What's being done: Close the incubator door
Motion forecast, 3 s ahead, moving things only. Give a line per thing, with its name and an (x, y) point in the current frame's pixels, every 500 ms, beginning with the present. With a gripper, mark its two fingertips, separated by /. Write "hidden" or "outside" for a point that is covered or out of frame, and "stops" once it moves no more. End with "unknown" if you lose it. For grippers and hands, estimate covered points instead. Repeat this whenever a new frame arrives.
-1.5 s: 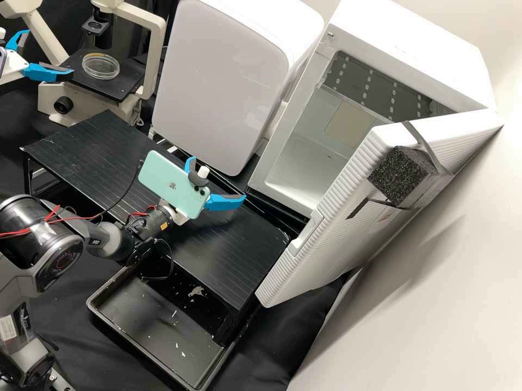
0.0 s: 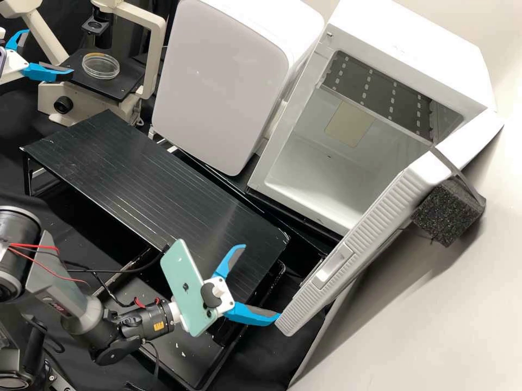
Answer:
white incubator door with foam block: (390, 222) (388, 220) (387, 218) (388, 219) (390, 222) (385, 215) (370, 192)
right gripper: (245, 245)/(281, 315) (238, 246)/(274, 319) (246, 266)/(276, 345) (275, 282)/(297, 369) (300, 270)/(323, 355) (292, 254)/(318, 337) (248, 205)/(287, 277)

